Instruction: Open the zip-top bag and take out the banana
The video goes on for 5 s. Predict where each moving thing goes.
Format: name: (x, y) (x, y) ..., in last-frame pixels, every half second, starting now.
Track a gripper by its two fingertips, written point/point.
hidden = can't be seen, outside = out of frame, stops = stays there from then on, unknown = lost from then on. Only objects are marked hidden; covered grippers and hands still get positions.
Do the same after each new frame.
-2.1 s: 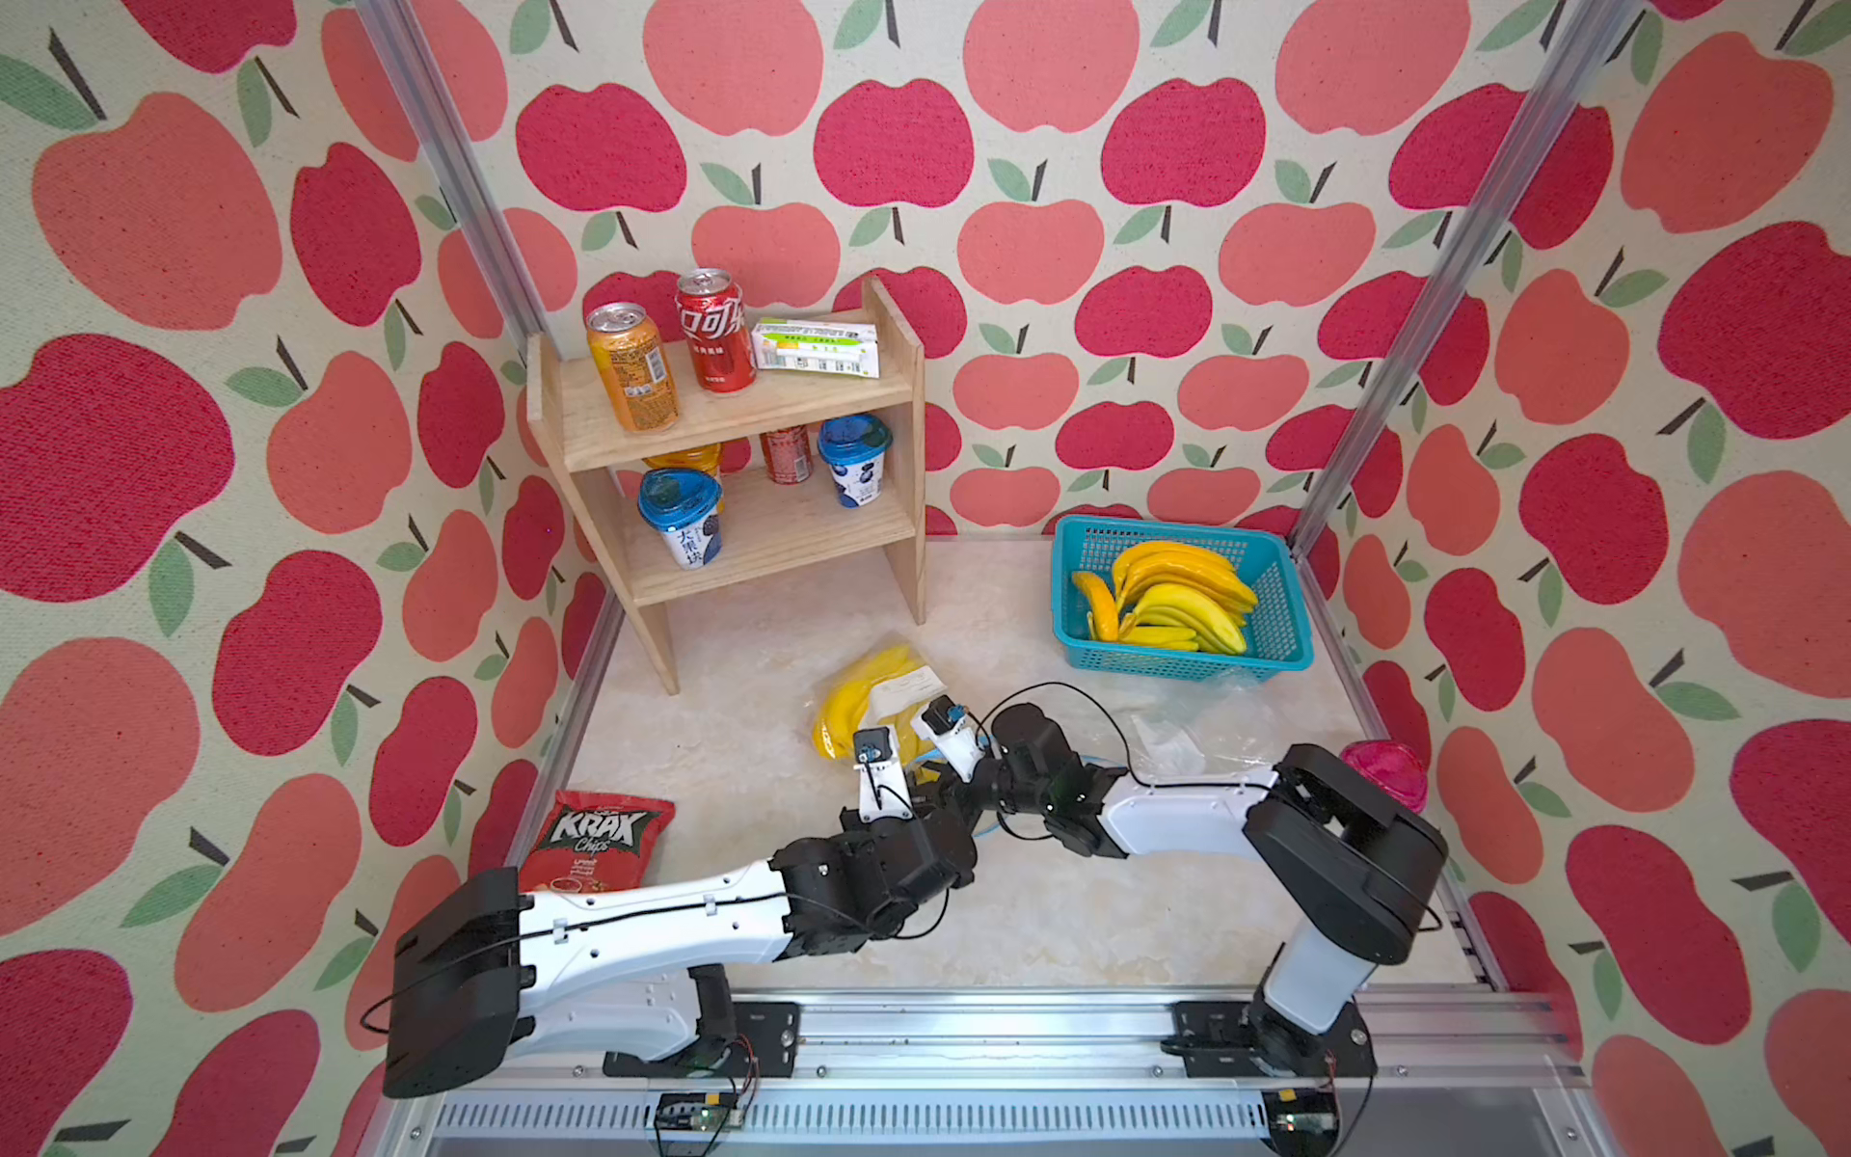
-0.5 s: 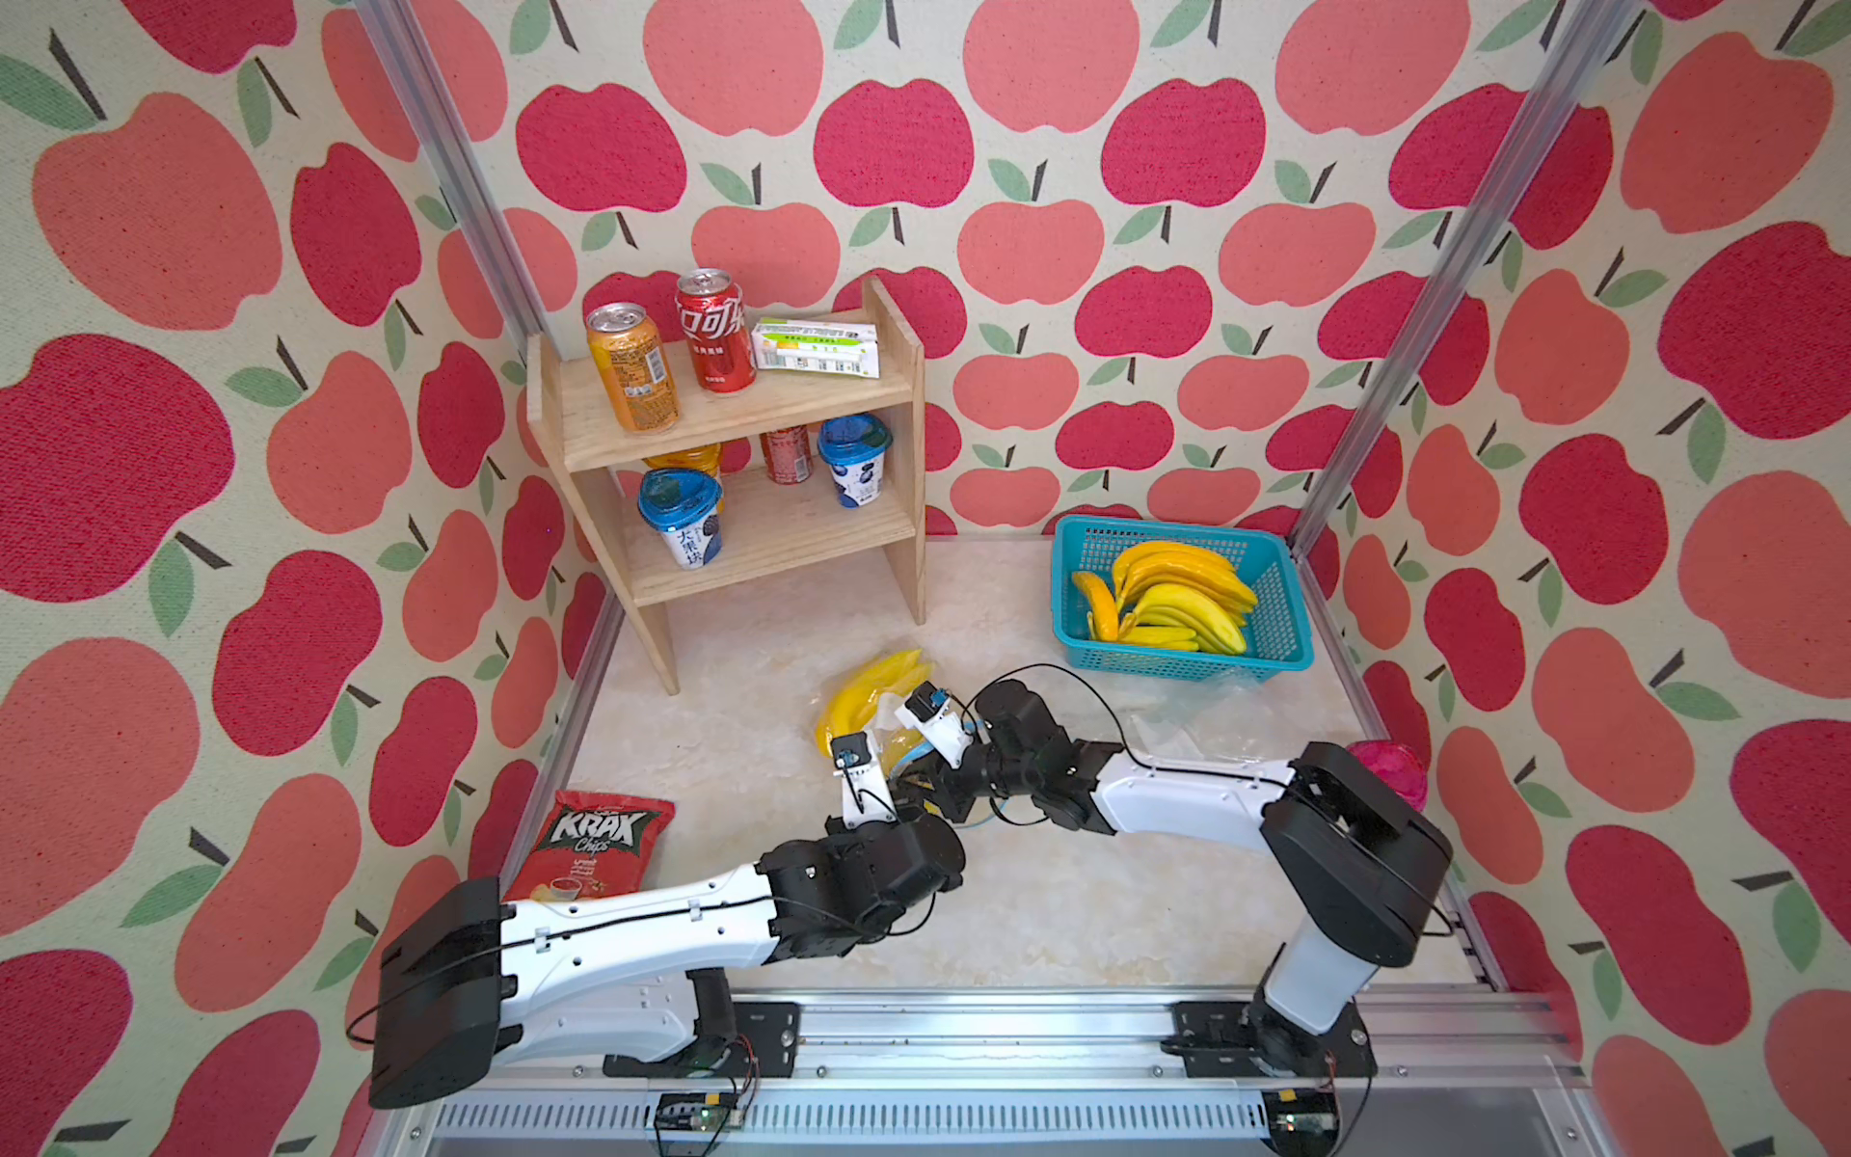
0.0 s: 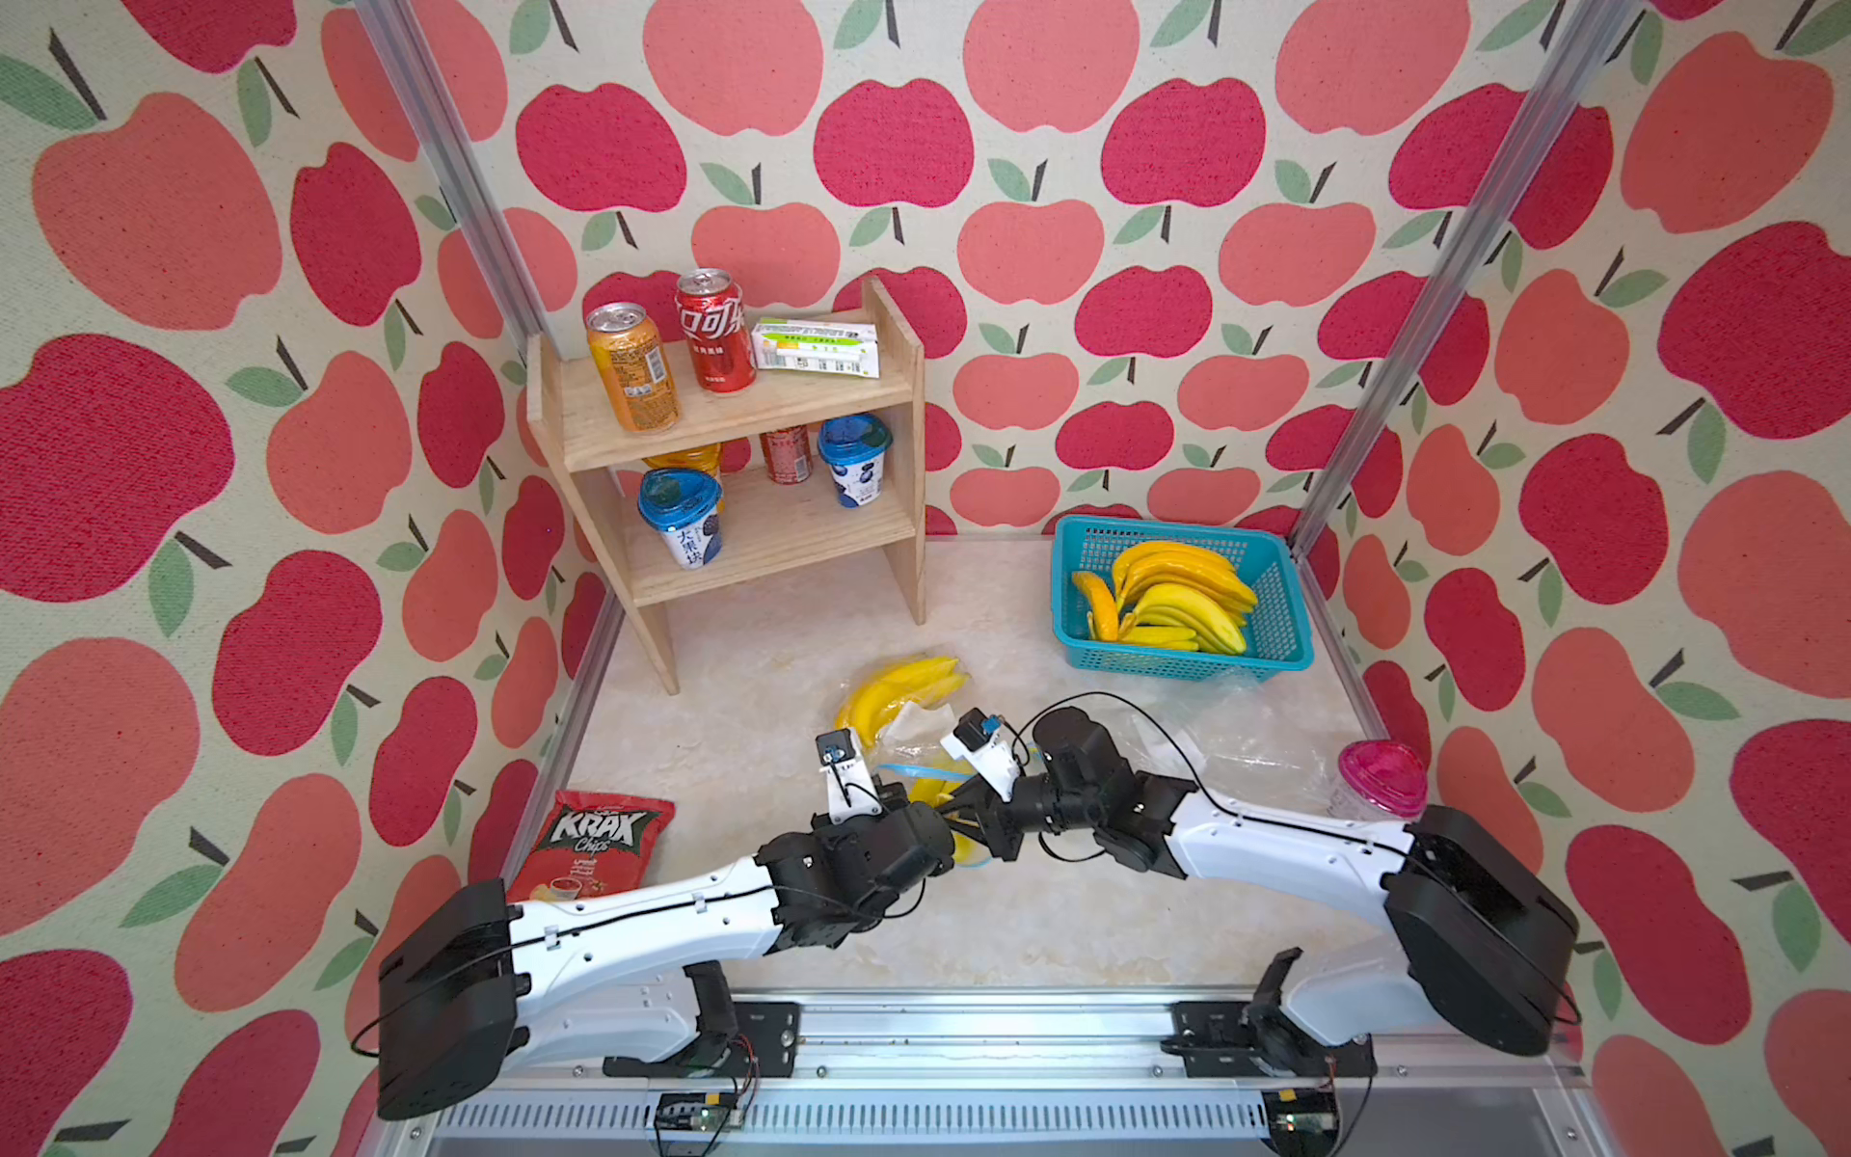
clear zip-top bag with blue seal: (911, 735) (928, 729) (933, 727) (943, 723) stops
small yellow banana bunch: (937, 804) (966, 798) (1014, 740) (1111, 628) (1135, 599) (1138, 572) (1125, 550) stops
robot's left gripper: (874, 781)/(876, 780) (888, 773)/(889, 773) (888, 774)/(890, 774) (892, 771)/(894, 771) (892, 772)/(894, 771) (894, 777)/(897, 777) (893, 777)/(895, 777) (892, 777)/(894, 776) (893, 777)/(894, 777) (906, 772)/(908, 771) (923, 762)/(925, 762)
robot's right gripper: (932, 817)/(935, 810) (964, 801)/(967, 794) (1009, 764)/(1012, 758) (1110, 629)/(1117, 623) (1135, 571)/(1143, 569) (1113, 548)/(1121, 547) (1085, 506)/(1091, 505) (1070, 527)/(1077, 526) (1060, 539)/(1098, 530) (1065, 580)/(1106, 567) (1035, 761)/(1055, 740)

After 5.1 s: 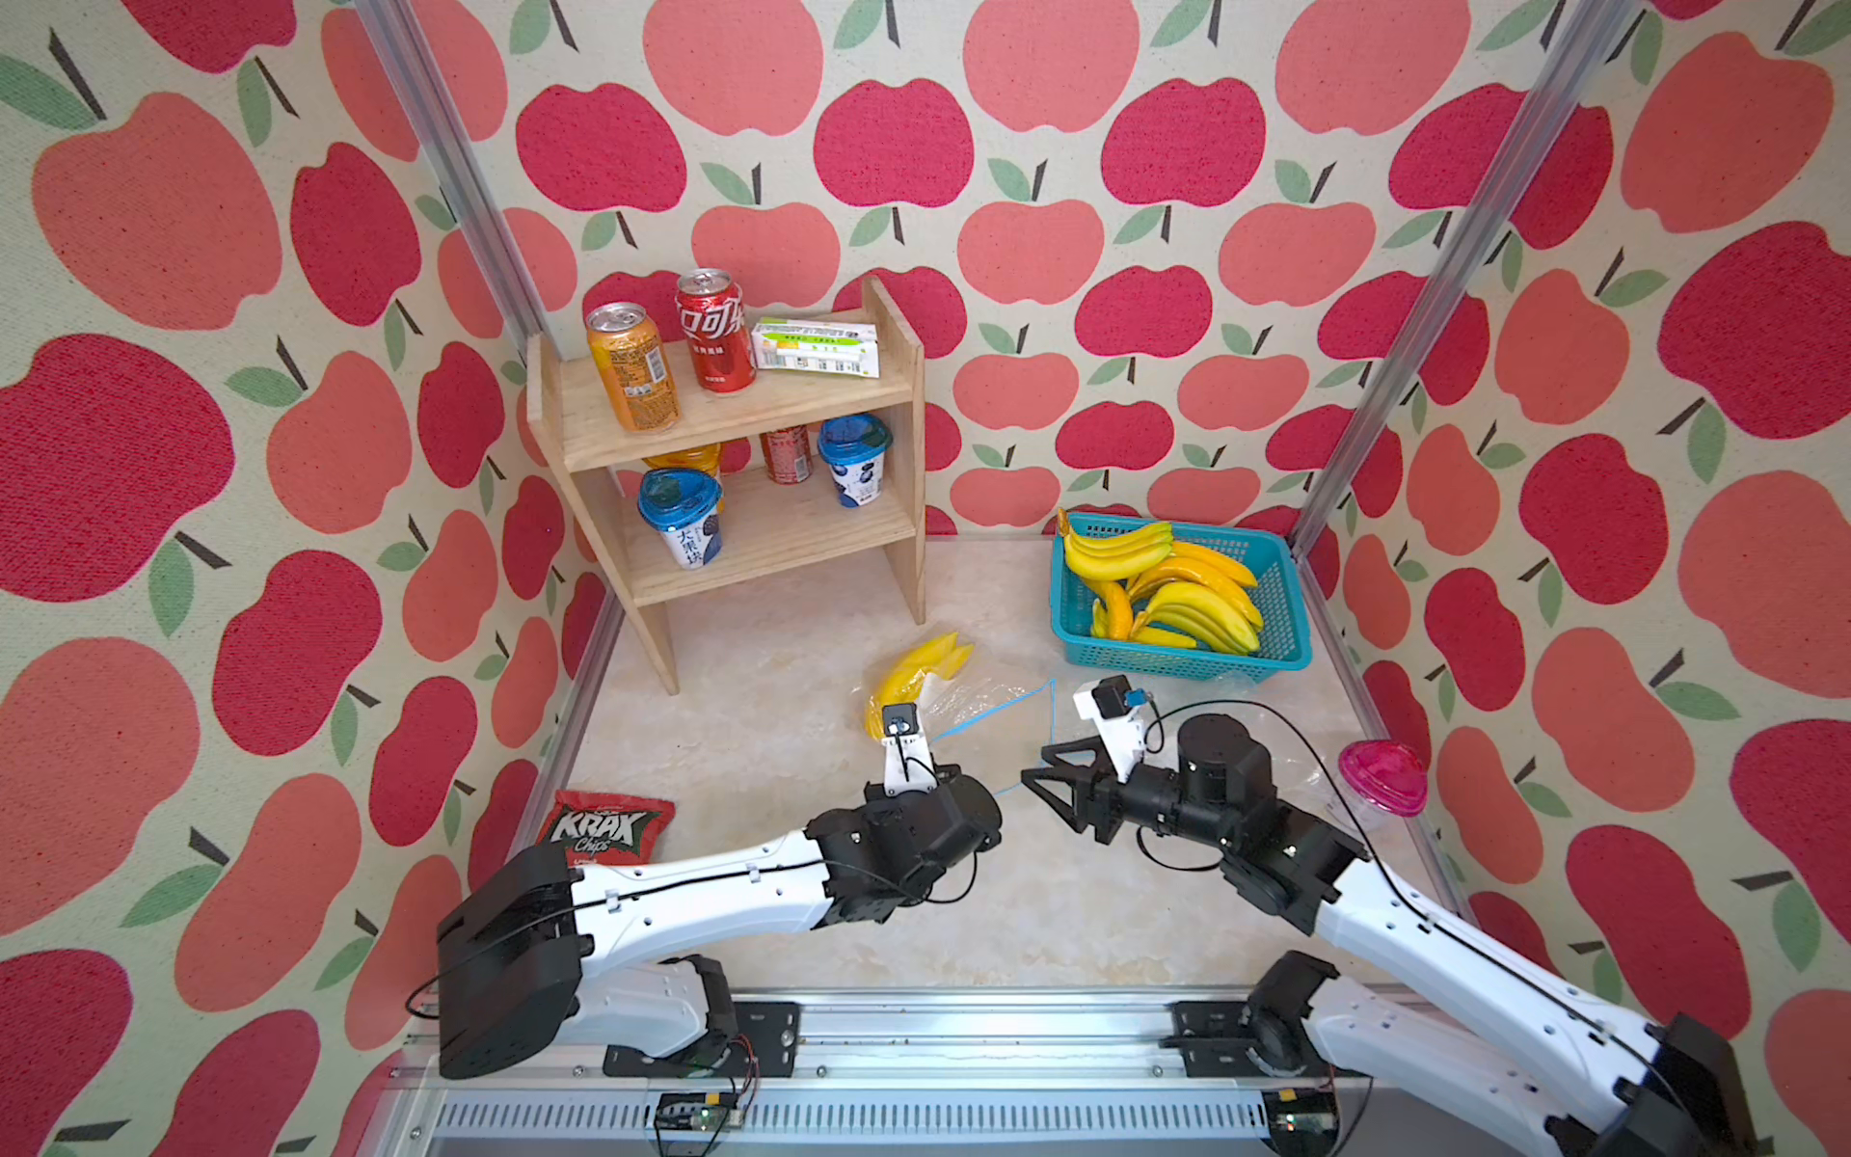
robot's left gripper: (929, 759)/(931, 759) (942, 757)/(944, 757) (950, 751)/(952, 751) (948, 753)/(950, 753) (874, 767)/(949, 753) (773, 771)/(812, 748) (806, 756)/(841, 732) (808, 737)/(835, 714) (825, 725)/(847, 705) (837, 715)/(849, 700) (856, 701)/(857, 699)
robot's right gripper: (1023, 775)/(1042, 755) (977, 780)/(1001, 760) (943, 770)/(969, 750) (915, 773)/(943, 751) (911, 757)/(940, 737) stops

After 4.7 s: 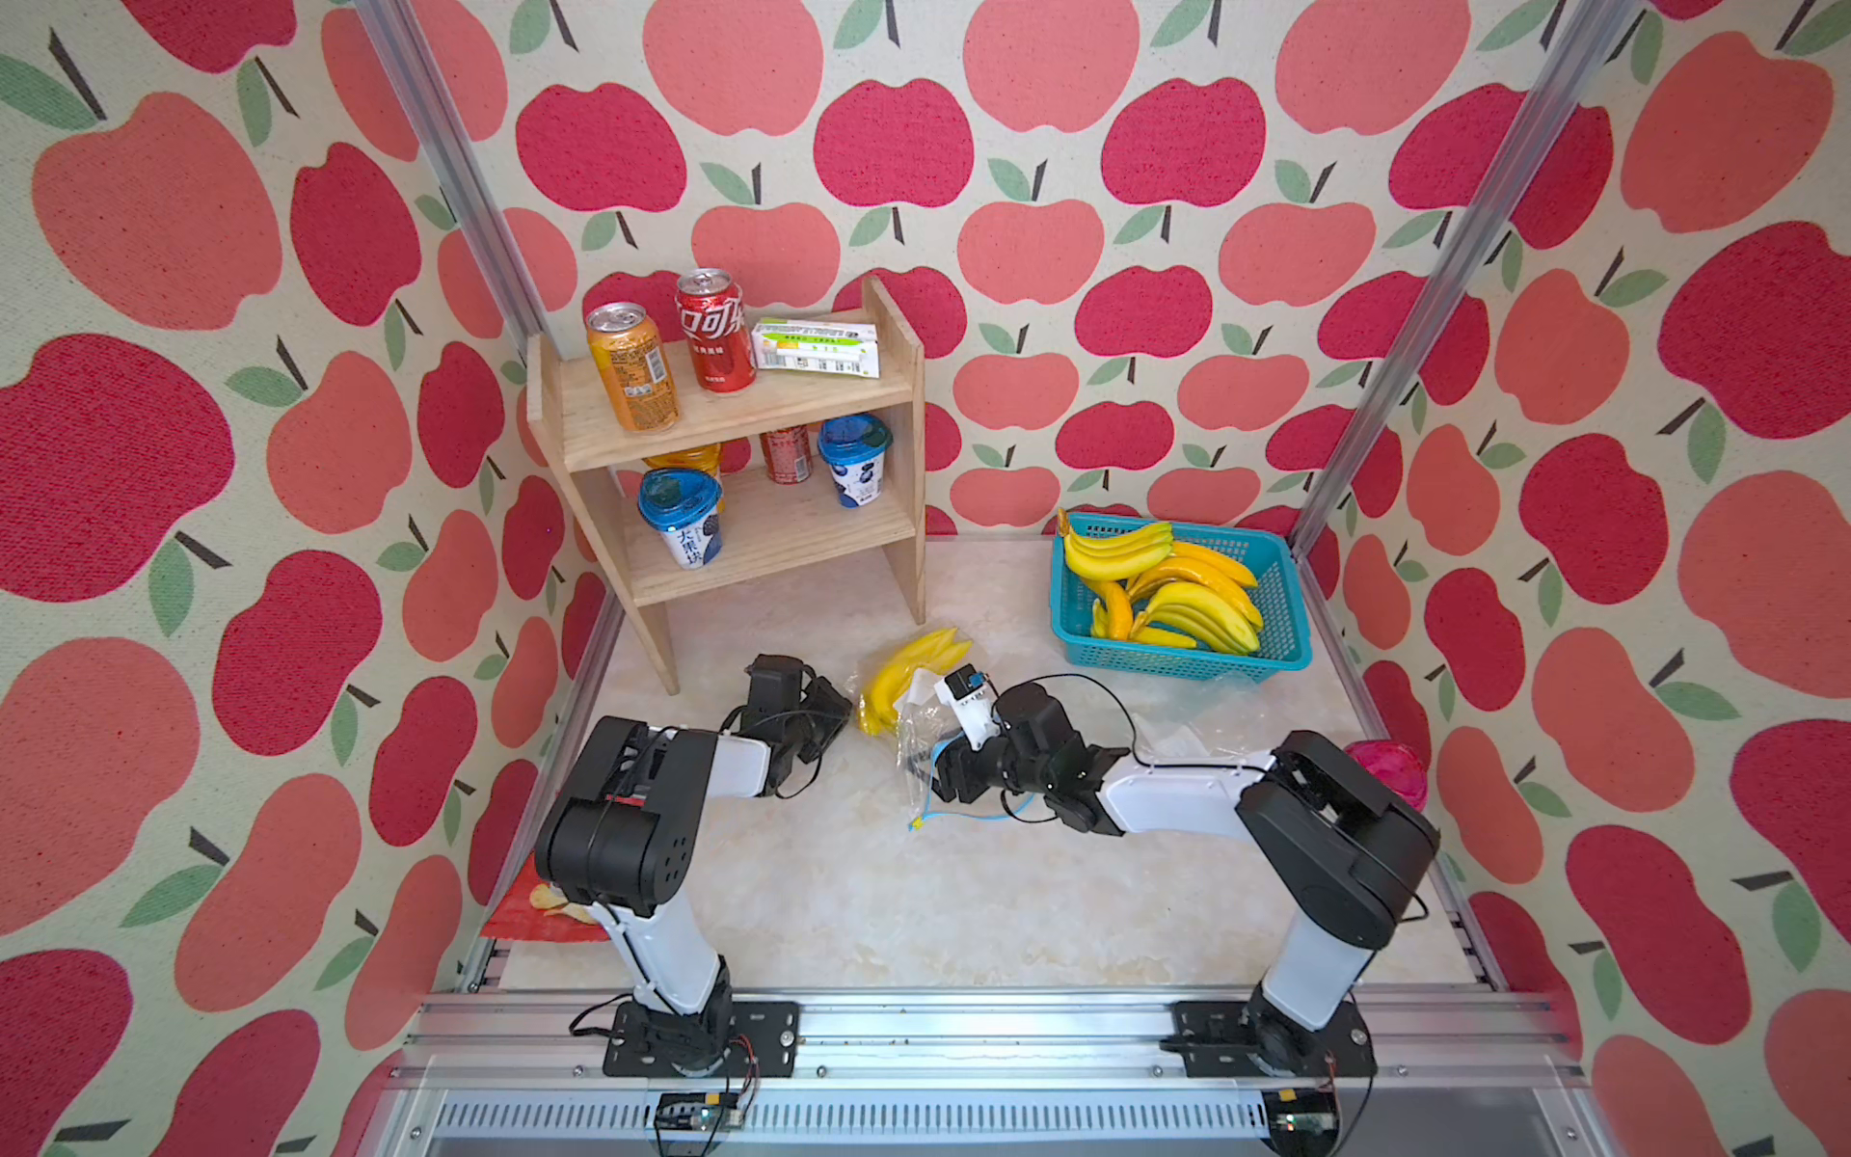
large yellow banana bunch: (911, 677) (914, 674) (912, 669) (911, 668) (909, 672) (906, 674) (905, 672) (905, 686) (904, 710) (903, 734) (911, 758)
robot's left gripper: (849, 705)/(850, 704) (856, 694)/(857, 693) (856, 694)/(857, 693) (853, 690)/(854, 689) (850, 689)/(851, 688) (849, 692)/(850, 690) (848, 692)/(849, 691) (848, 692)/(849, 691) (838, 693)/(838, 692) (829, 692)/(830, 691) (801, 683)/(801, 682)
robot's right gripper: (907, 762)/(937, 743) (903, 748)/(934, 729) (914, 743)/(929, 734) (915, 740)/(924, 735) (917, 740)/(924, 736) (922, 749)/(934, 740) (926, 742)/(936, 736) (929, 739)/(932, 737) (933, 749)/(936, 746) (945, 777)/(948, 775) (955, 785)/(958, 783)

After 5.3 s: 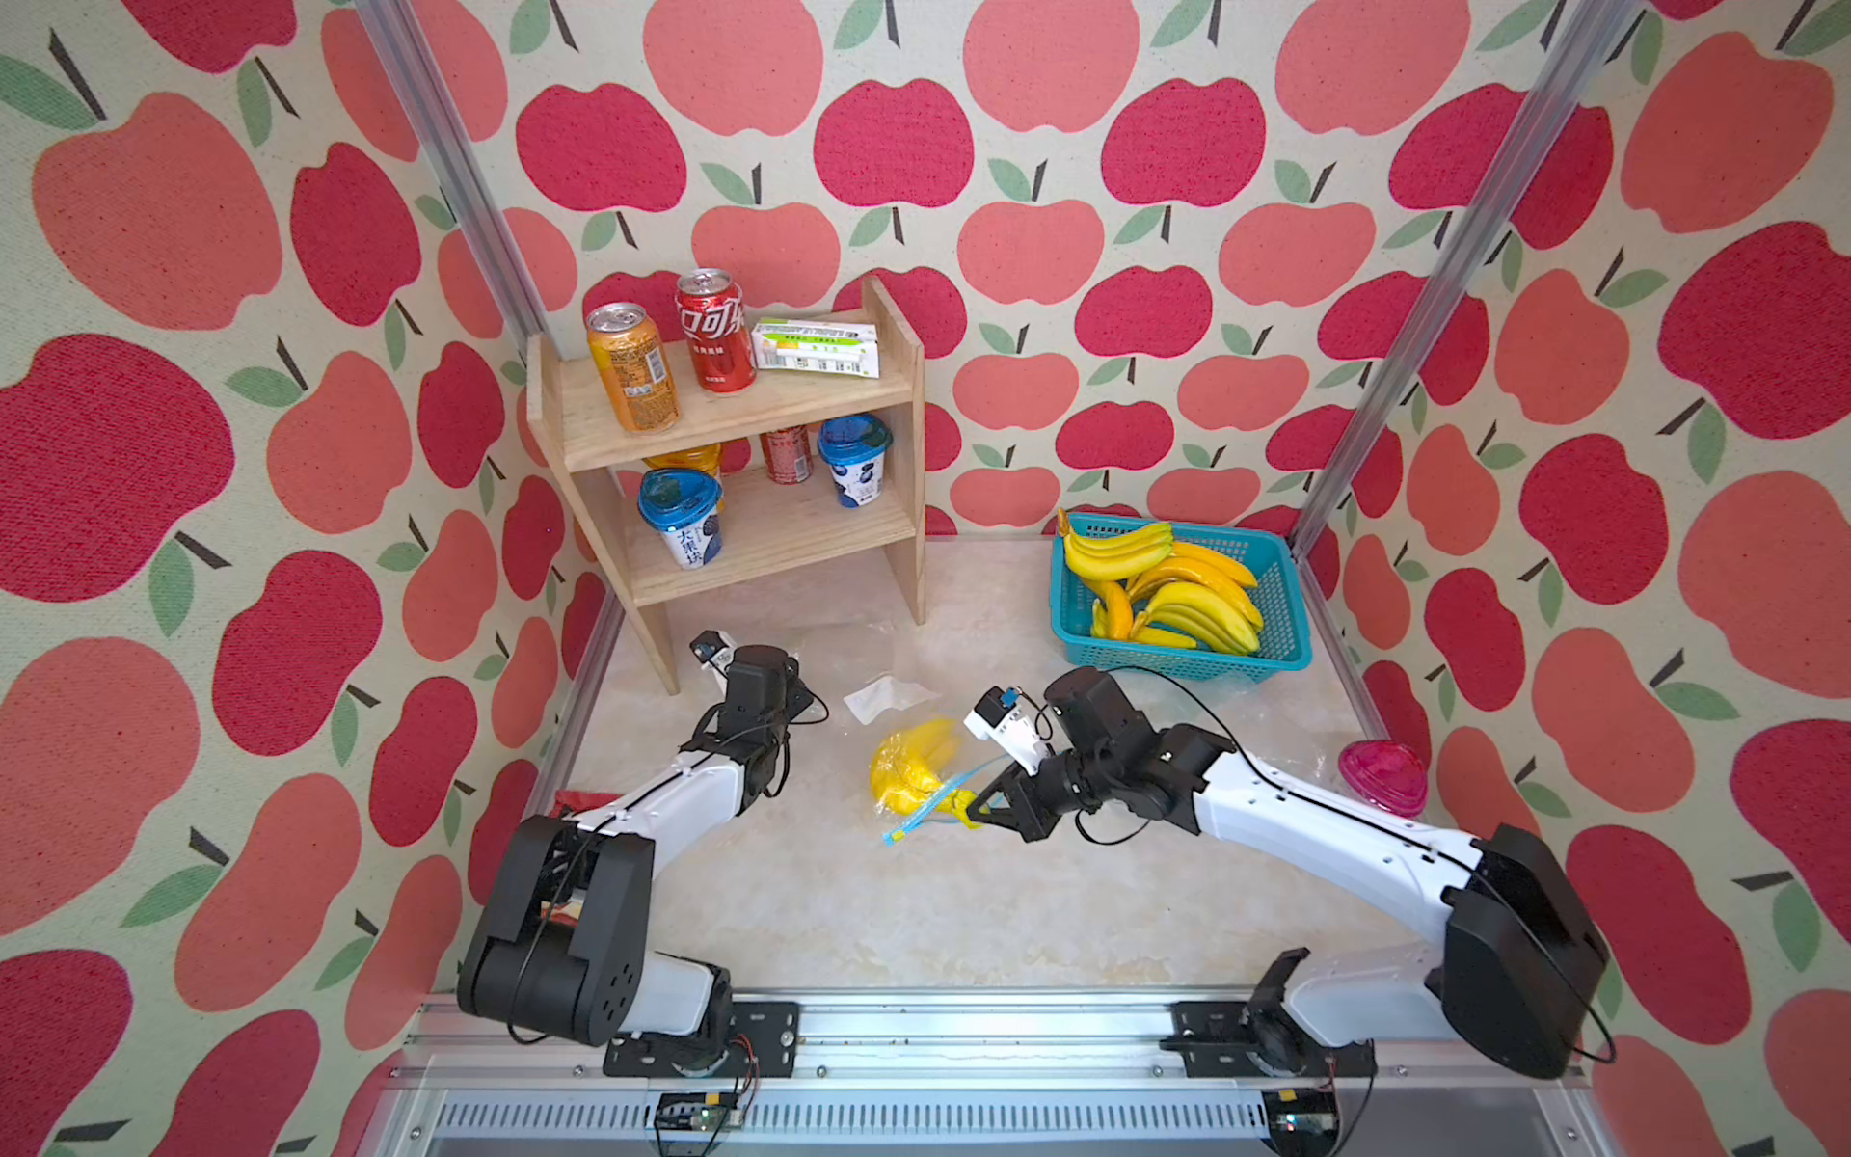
clear zip-top bag with blue seal: (894, 738) (887, 746) (898, 739) (923, 759) stops
large yellow banana bunch: (920, 772) (953, 812) (979, 768) (1028, 696) (1132, 598) (1206, 573) (1158, 566) stops
robot's left gripper: (775, 681)/(776, 679) (751, 697)/(752, 696) (767, 709)/(768, 708) (773, 716)/(784, 708) (759, 736)/(815, 696) (784, 736)/(852, 712) (793, 741)/(862, 725) (793, 742)/(861, 727) (787, 743)/(855, 726) stops
robot's right gripper: (969, 814)/(972, 811) (1019, 867)/(1021, 863) (1056, 835)/(1057, 830) (1078, 774)/(1081, 770) (1135, 673)/(1140, 671) (1181, 620)/(1186, 620) (1136, 607)/(1140, 607) (1118, 621)/(1123, 621) (1110, 625)/(1119, 626) (1093, 622)/(1126, 626) (1091, 638)/(1155, 629)

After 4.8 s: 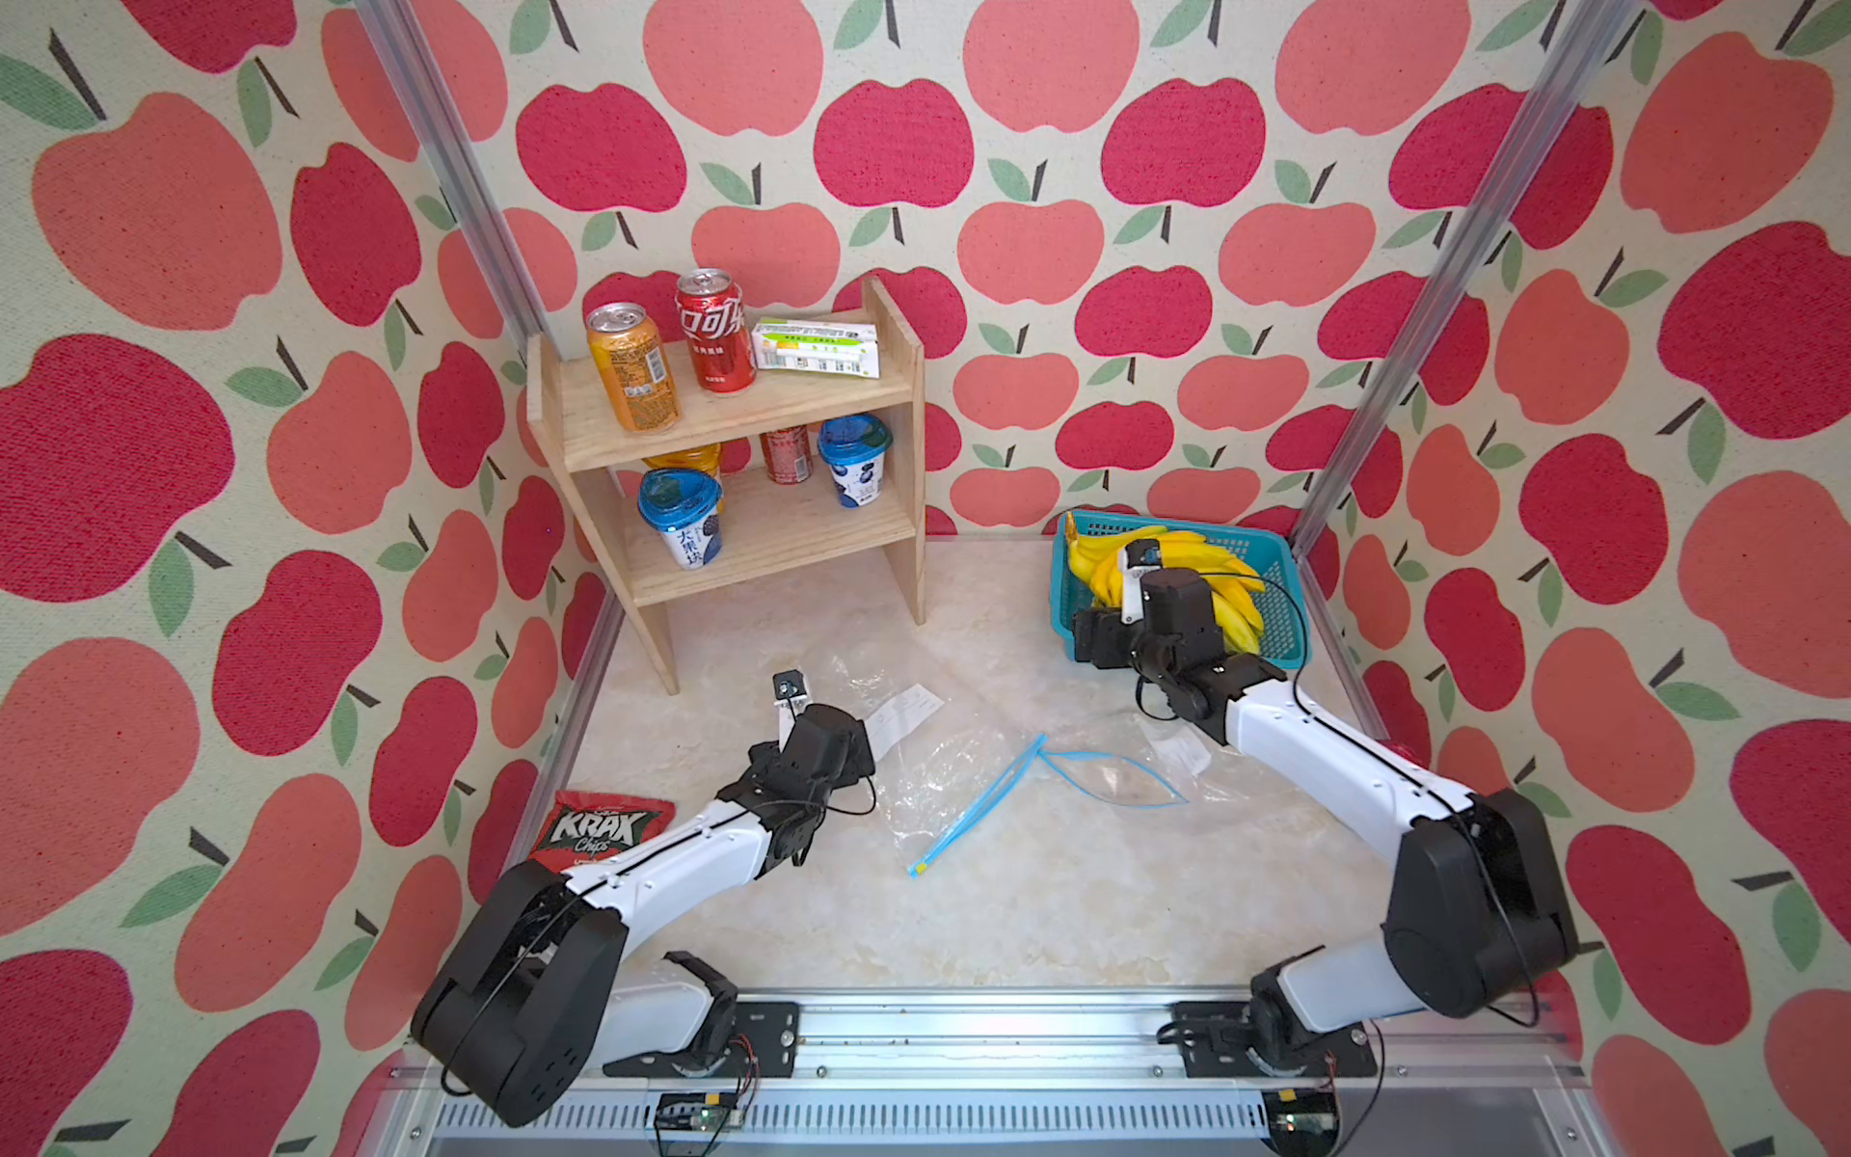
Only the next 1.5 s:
robot's left gripper: (785, 746)/(854, 730) (741, 699)/(813, 694) (697, 712)/(768, 710) (722, 695)/(788, 699)
robot's right gripper: (1074, 617)/(1133, 615) (1176, 672)/(1248, 670) (1178, 707)/(1251, 708) (1186, 685)/(1256, 689)

